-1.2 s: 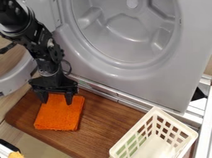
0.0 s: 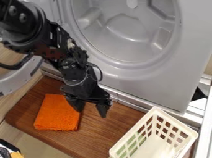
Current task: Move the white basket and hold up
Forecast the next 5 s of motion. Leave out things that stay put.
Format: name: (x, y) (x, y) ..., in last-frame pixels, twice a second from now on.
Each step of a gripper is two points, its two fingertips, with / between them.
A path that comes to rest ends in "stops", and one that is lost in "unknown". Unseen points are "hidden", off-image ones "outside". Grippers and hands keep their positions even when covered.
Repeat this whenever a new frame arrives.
white plastic basket: (154, 144) (154, 144) (152, 143) (153, 142) (148, 137) (131, 124) (105, 110) (94, 110) (102, 120) (124, 132) (145, 138)
green cloth: (136, 153) (136, 153) (136, 153) (136, 153) (130, 153) (121, 150) (111, 143) (106, 139) (107, 145) (119, 152) (133, 155)
black robot gripper: (79, 112)/(103, 118) (102, 120)/(124, 126) (117, 129)/(132, 135) (128, 134)/(135, 138) (126, 127)/(130, 130) (108, 114)/(113, 117) (84, 102)/(88, 104) (73, 103)/(78, 106) (81, 112)/(85, 115) (102, 123)/(106, 125) (122, 129)/(127, 131)

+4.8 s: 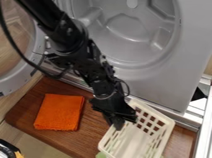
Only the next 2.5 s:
white plastic basket: (136, 137) (137, 132) (118, 122) (97, 113) (94, 115) (95, 115)
green cloth: (128, 154) (134, 155) stops
black robot gripper: (114, 128)/(119, 130) (114, 122)/(119, 125) (97, 112)/(101, 115) (76, 107)/(83, 109) (71, 113)/(89, 114) (73, 106)/(96, 111)

